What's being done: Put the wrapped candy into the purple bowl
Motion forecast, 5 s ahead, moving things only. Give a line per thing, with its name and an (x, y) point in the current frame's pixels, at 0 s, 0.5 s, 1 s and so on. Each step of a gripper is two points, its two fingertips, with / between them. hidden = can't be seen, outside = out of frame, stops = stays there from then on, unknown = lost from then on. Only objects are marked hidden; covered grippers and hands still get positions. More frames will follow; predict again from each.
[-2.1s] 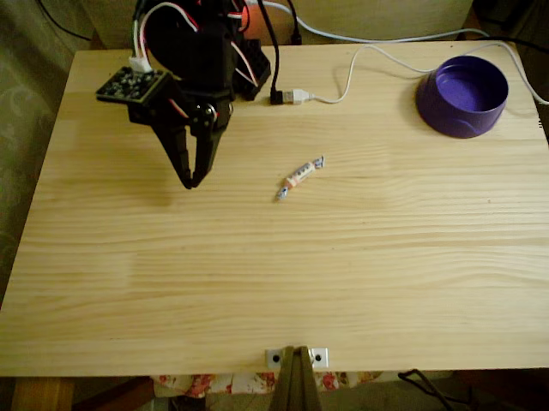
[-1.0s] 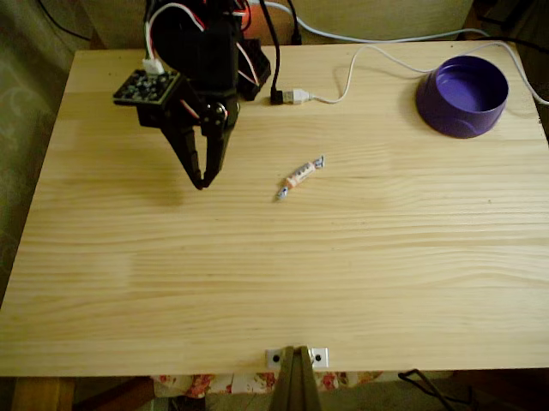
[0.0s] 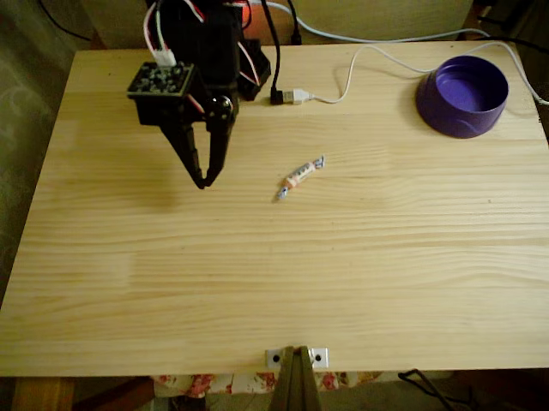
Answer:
wrapped candy: (301, 176) (301, 176) (301, 176) (301, 176) (301, 176) (301, 176) (302, 177) (305, 180) (305, 180) (311, 170) (414, 114)
gripper: (208, 188)/(208, 188) (221, 183)/(221, 183) (254, 169)/(254, 169) (300, 154)/(299, 150) (303, 159)/(296, 141) (298, 175)/(290, 155) (298, 184)/(289, 164) (302, 186)/(294, 167) (309, 190)/(306, 182) (310, 178)/(307, 169) (407, 127)/(408, 118)

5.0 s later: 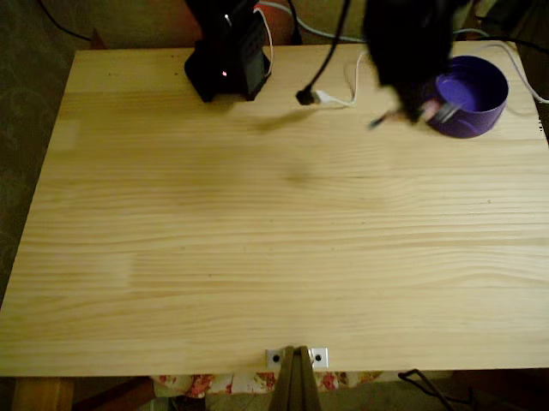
wrapped candy: (414, 114) (501, 51) (511, 55) (506, 51) (482, 95) (476, 94) stops
gripper: (407, 127)/(408, 118) (510, 56)/(507, 47) (515, 61)/(512, 52) (511, 58)/(508, 48) (508, 59)/(504, 44) (491, 74)/(491, 73) (402, 137)/(402, 137) (171, 166)/(171, 166) (190, 182)/(190, 182) stops

